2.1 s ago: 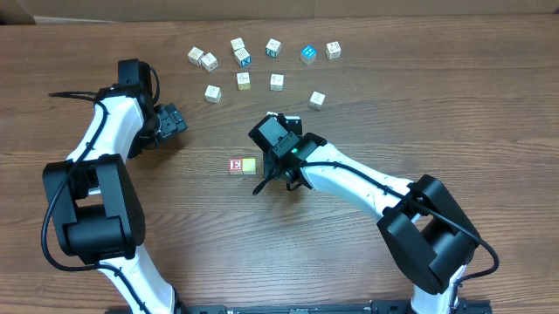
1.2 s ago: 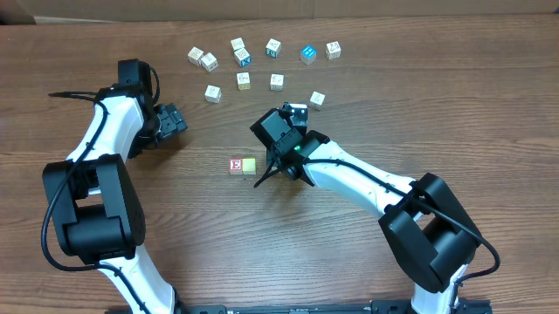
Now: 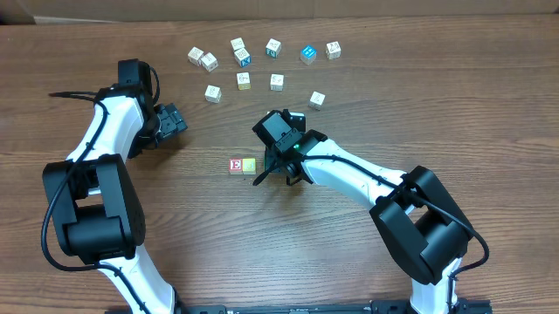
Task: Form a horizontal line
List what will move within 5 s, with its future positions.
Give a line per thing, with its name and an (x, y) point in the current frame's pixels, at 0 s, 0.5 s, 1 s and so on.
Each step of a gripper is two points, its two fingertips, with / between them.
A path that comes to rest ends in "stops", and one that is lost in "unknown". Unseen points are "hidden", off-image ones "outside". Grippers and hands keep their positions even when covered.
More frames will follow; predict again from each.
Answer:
robot's right gripper: (282, 158)/(286, 158) (279, 161)/(282, 161) (278, 162)/(282, 162) (276, 162)/(280, 162) (275, 163)/(279, 163) (274, 162)/(278, 163) (278, 162)/(283, 162) (290, 152)/(296, 152) (294, 138)/(303, 138) (288, 135)/(312, 137) (279, 133)/(318, 136)

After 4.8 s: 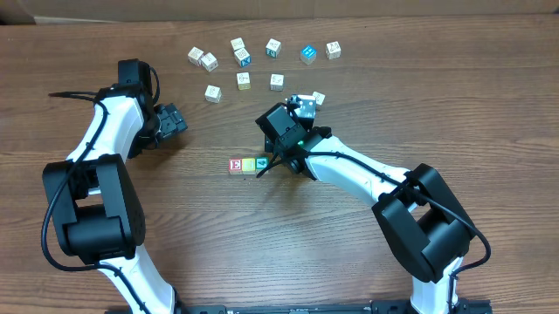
robot's right gripper: (279, 133)/(318, 136) (279, 133)/(318, 136) (280, 134)/(318, 136) (280, 134)/(318, 136) (279, 133)/(318, 136) (300, 138)/(303, 138) (289, 112)/(289, 112) (305, 75)/(305, 75) (320, 34)/(321, 34) (276, 66)/(307, 67) (269, 78)/(297, 77)

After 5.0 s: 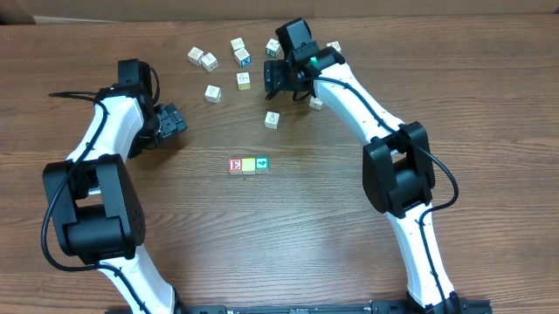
white picture block: (272, 120) (272, 120) (272, 120) (272, 120) (273, 120) (278, 126) (284, 140) (289, 153) (292, 161) (289, 162) (287, 162)
robot's right gripper: (269, 79)/(298, 77) (263, 90)/(290, 89) (260, 120)/(297, 121) (266, 123)/(285, 124) (268, 117)/(282, 119) (281, 127)/(290, 127) (290, 137)/(300, 137) (290, 158)/(301, 158) (288, 159)/(300, 158) (286, 159)/(298, 158) (281, 158)/(293, 159)

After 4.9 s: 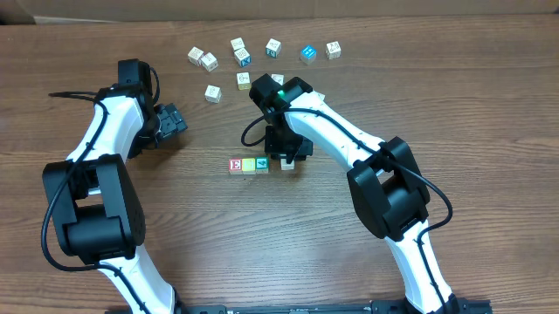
robot's right gripper: (283, 158)/(294, 158) (276, 152)/(295, 152) (295, 141)/(313, 142) (318, 154)/(318, 154) (303, 161)/(303, 161) (299, 161)/(299, 161) (293, 163)/(293, 163) (291, 163)/(291, 163) stops

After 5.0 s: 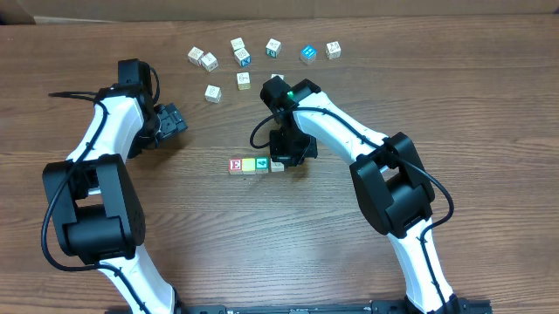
robot's right gripper: (288, 165)/(288, 165) (287, 165)/(287, 165) (287, 164)/(287, 164) (286, 165)/(286, 165) (285, 165)/(285, 165) (290, 164)/(290, 164) (298, 162)/(298, 162) (304, 159)/(306, 159) (323, 147)/(353, 150) (317, 136)/(354, 141) (307, 106)/(343, 114)

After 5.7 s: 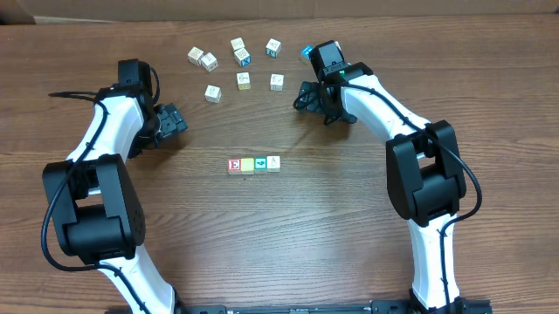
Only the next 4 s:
robot's left gripper: (141, 149)/(176, 129) (141, 149)/(176, 129) (118, 120)/(156, 95) (111, 131)/(150, 106) (114, 151)/(154, 128) (134, 177)/(169, 153) (149, 200)/(184, 178) (172, 170)/(209, 163) (181, 188)/(218, 187)

